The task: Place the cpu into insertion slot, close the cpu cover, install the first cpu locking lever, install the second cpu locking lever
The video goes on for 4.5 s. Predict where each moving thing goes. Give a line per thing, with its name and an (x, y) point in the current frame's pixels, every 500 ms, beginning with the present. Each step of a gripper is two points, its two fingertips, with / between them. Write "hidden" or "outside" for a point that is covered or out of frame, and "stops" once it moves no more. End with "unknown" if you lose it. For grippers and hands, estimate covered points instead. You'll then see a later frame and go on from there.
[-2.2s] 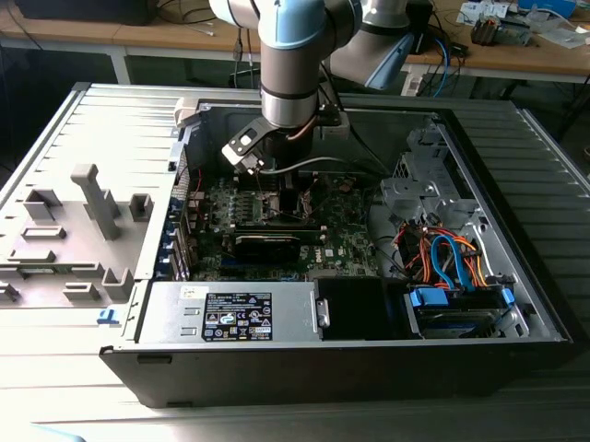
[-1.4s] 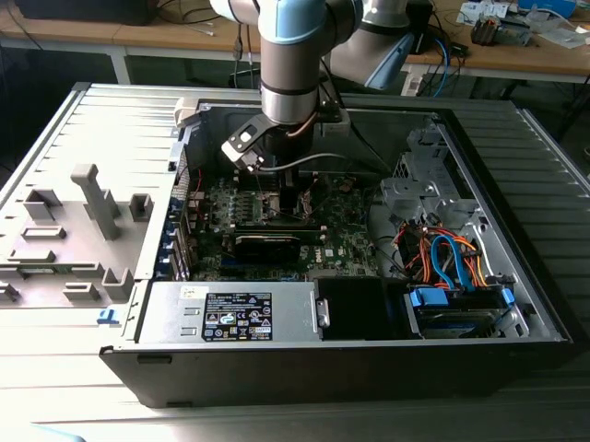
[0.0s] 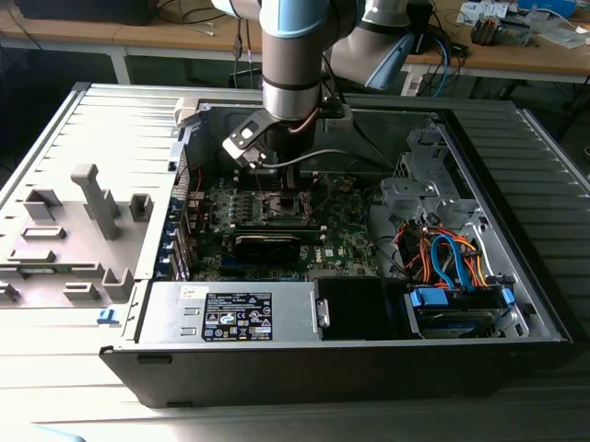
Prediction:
gripper: (287, 207)/(286, 201) (287, 204)/(287, 204) (287, 201)/(287, 201) (288, 197)/(287, 196) (288, 192)/(288, 192) (288, 187)/(288, 187) (289, 182)/(289, 182) (289, 178)/(289, 178) stops

